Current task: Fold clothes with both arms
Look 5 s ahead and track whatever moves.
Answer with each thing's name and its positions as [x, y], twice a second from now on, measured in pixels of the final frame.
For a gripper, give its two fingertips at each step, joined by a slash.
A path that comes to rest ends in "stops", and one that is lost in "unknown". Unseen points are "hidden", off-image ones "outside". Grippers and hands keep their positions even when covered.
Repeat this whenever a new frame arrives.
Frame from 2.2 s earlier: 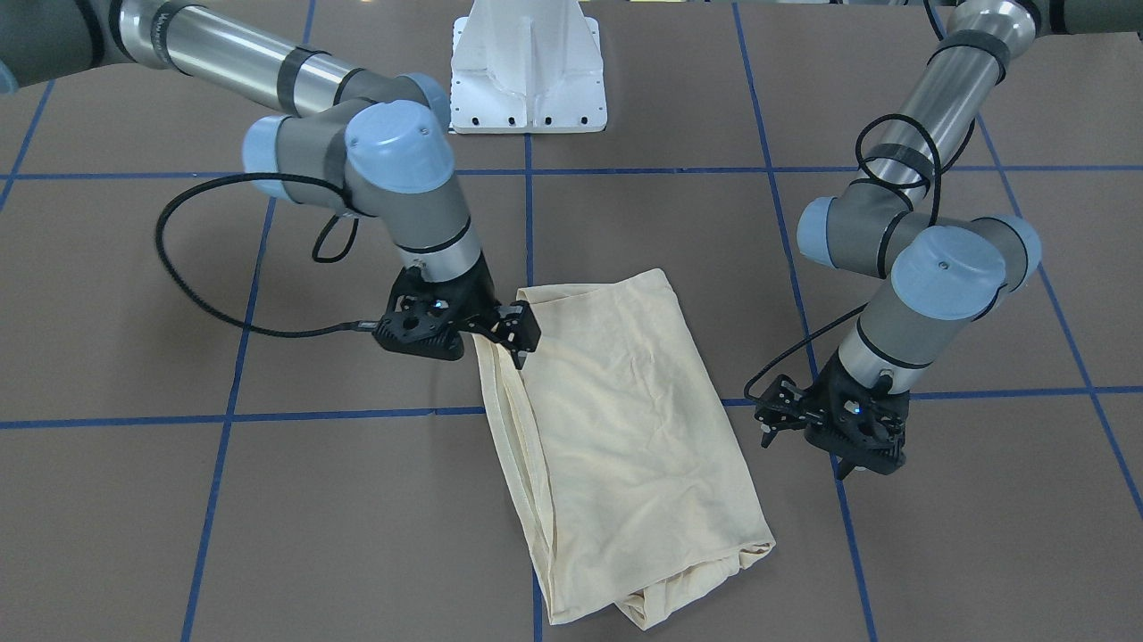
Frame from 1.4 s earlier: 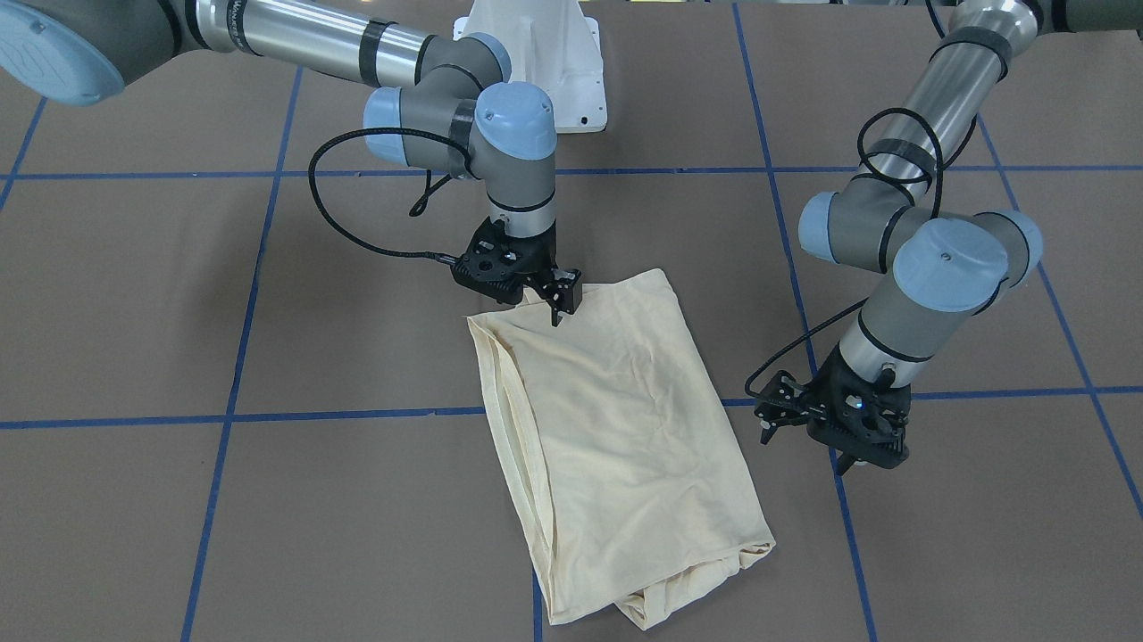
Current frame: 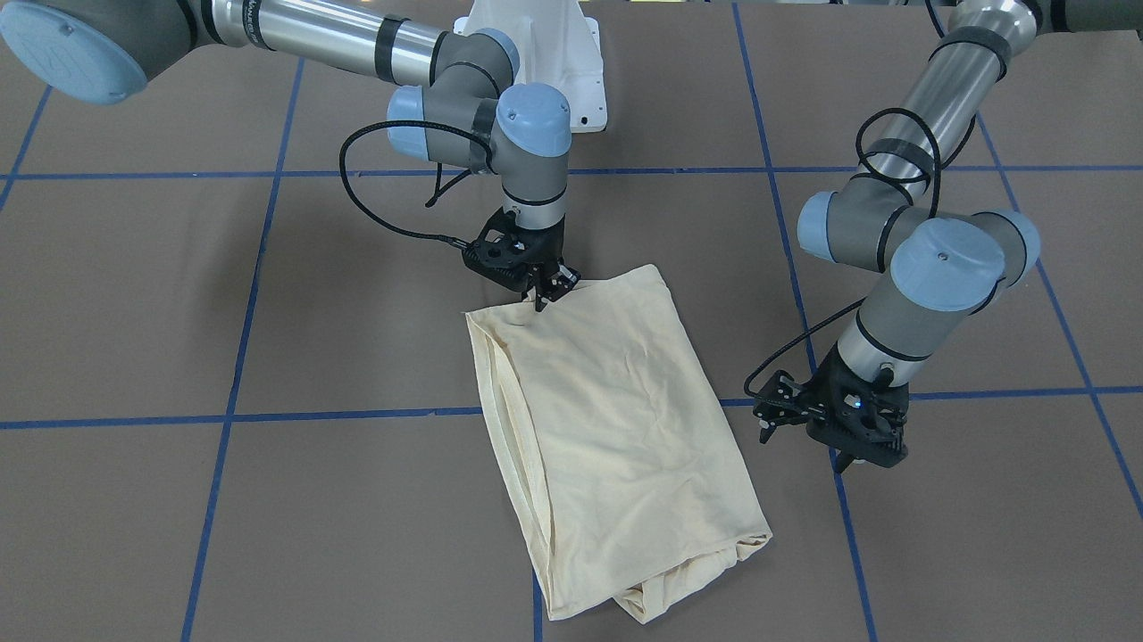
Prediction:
cream folded garment: [614, 439] [593, 408] [572, 377] [563, 361] [558, 348] [554, 339] stops
robot's left gripper: [835, 469]/[766, 441] [837, 468]/[768, 440] [836, 467]/[767, 439] [837, 464]/[768, 437] [832, 460]/[763, 432] [773, 380]/[711, 357] [693, 250]/[638, 237] [648, 204]/[600, 199] [633, 196]/[596, 193] [626, 198]/[592, 196] [626, 204]/[594, 202]
robot's right gripper: [538, 306]/[532, 303] [523, 304]/[520, 302] [500, 244]/[497, 243] [511, 201]/[509, 200] [514, 192]/[490, 184] [490, 200]/[432, 187] [441, 209]/[379, 201] [426, 218]/[363, 212] stops

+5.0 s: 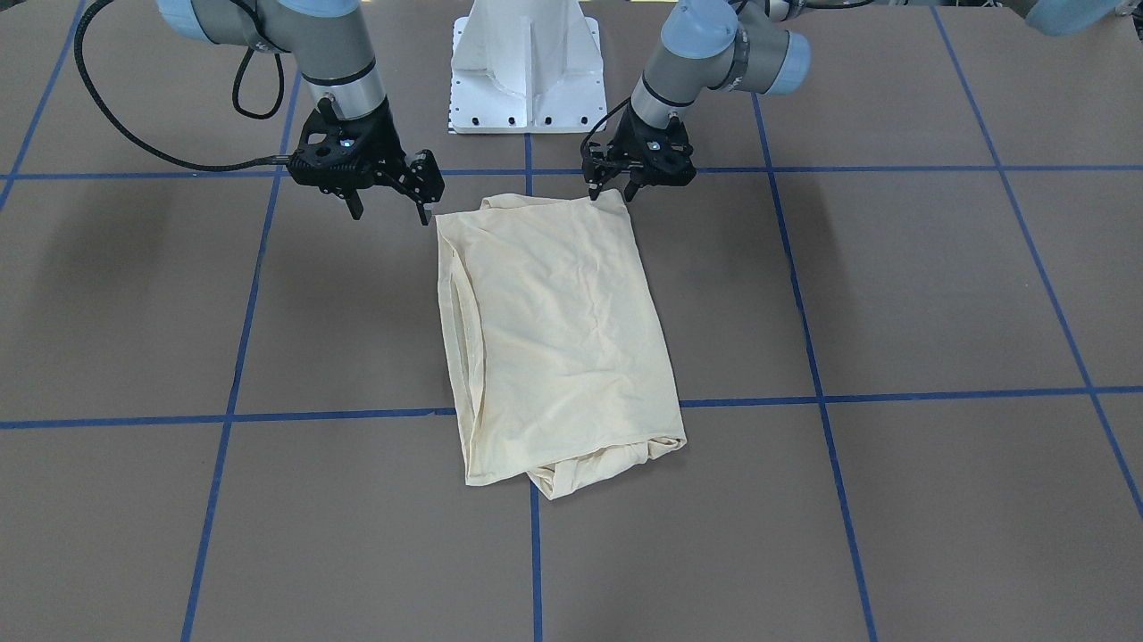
cream folded garment: [554, 339] [554, 339] [554, 339] [554, 339] [554, 339] [554, 339] [554, 339] [554, 339] [554, 339] [554, 339] [545, 305]
robot's left gripper: [626, 203]/[594, 202] [627, 209]/[599, 208] [612, 209]/[611, 209] [610, 208]/[609, 208] [610, 207]/[609, 207] [609, 206]/[608, 206] [609, 206]/[608, 206] [609, 206]/[608, 205] [608, 203]/[607, 203] [607, 203]/[606, 203] [596, 175]/[595, 175]
robot's right gripper: [425, 222]/[363, 217] [425, 222]/[363, 217] [428, 224]/[367, 216] [454, 210]/[403, 193] [487, 221]/[449, 202] [500, 231]/[468, 213] [498, 233]/[471, 218] [502, 233]/[478, 220] [503, 231]/[489, 223] [499, 225]/[497, 224] [485, 195]/[483, 194]

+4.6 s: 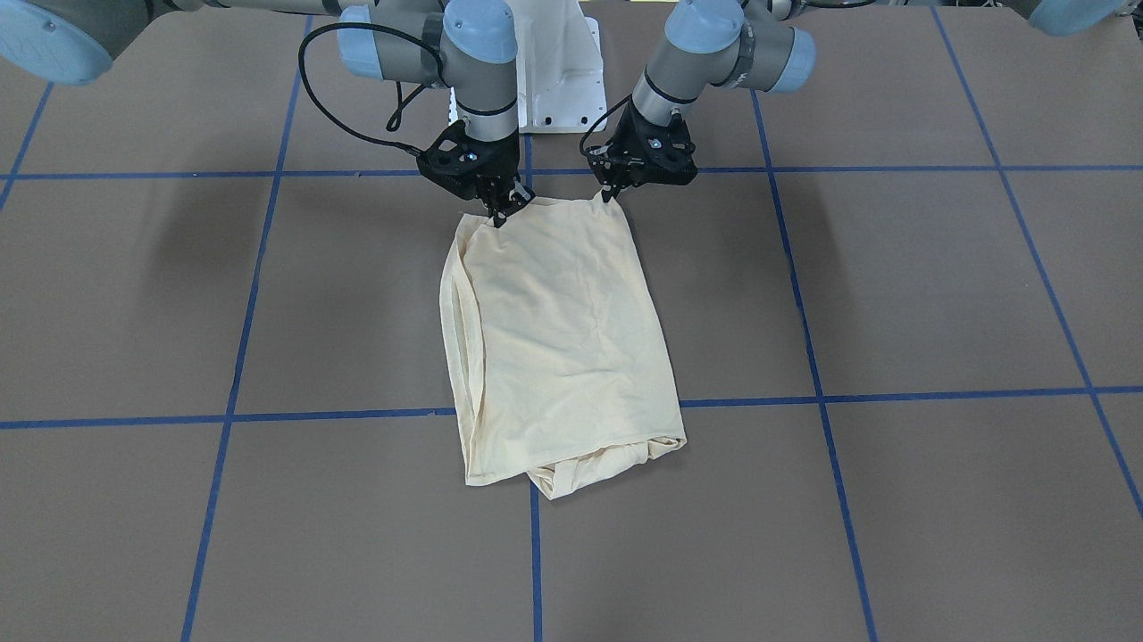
cream folded garment: [554, 339] [544, 301] [533, 263] [531, 264] [534, 289] [536, 298] [537, 307] stops
robot's left gripper: [606, 202]/[606, 202] [594, 169]/[593, 169] [589, 100]/[588, 100] [586, 149]/[586, 149] [624, 223]/[623, 223] [639, 284]/[638, 284] [652, 320]/[651, 320] [672, 328]/[643, 324] [737, 339]/[671, 321] stops
robot's right gripper: [499, 224]/[497, 223] [484, 189]/[482, 188] [471, 118]/[469, 117] [468, 178]/[466, 177] [485, 246]/[482, 245] [499, 305]/[497, 304] [498, 336]/[494, 334] [531, 350]/[488, 333] [554, 321]/[496, 300] [561, 307]/[504, 290] [562, 332]/[502, 325]

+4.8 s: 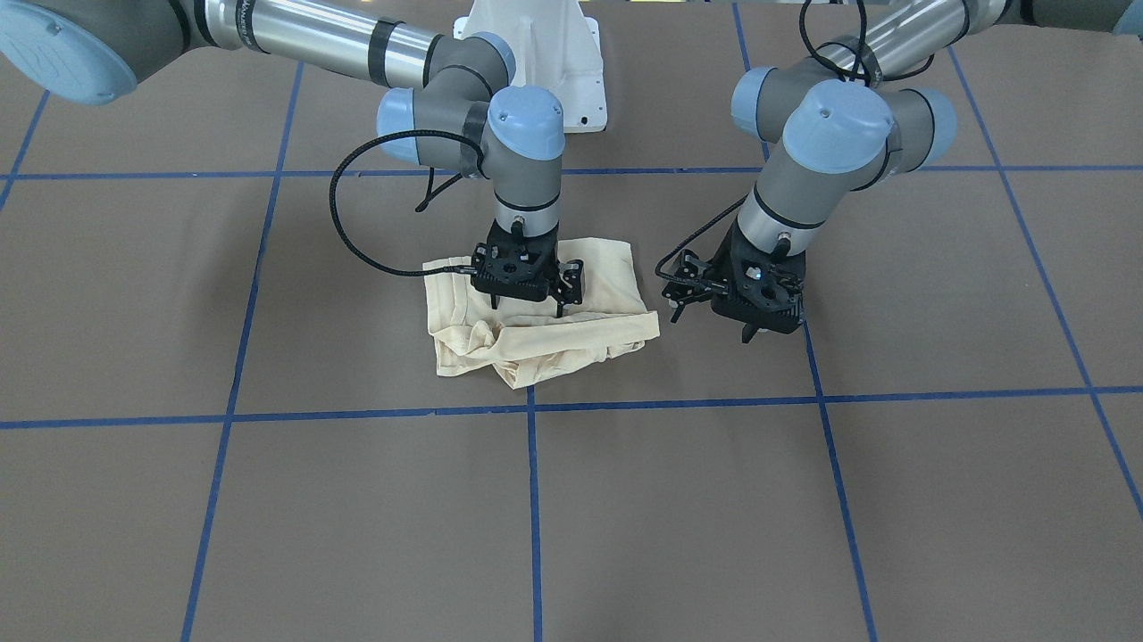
robot's left gripper: [742, 340]/[676, 320] [741, 339]/[676, 320] [741, 339]/[675, 319] [739, 336]/[673, 318] [718, 329]/[655, 321] [746, 329]/[678, 316] [939, 309]/[854, 286] outside/[1109, 253] outside outside outside
robot's right gripper: [558, 318]/[499, 308] [570, 366]/[508, 363] [558, 417]/[490, 415] [550, 433]/[480, 430] [495, 454]/[422, 452] [305, 438]/[223, 444] [46, 369]/outside outside outside outside outside

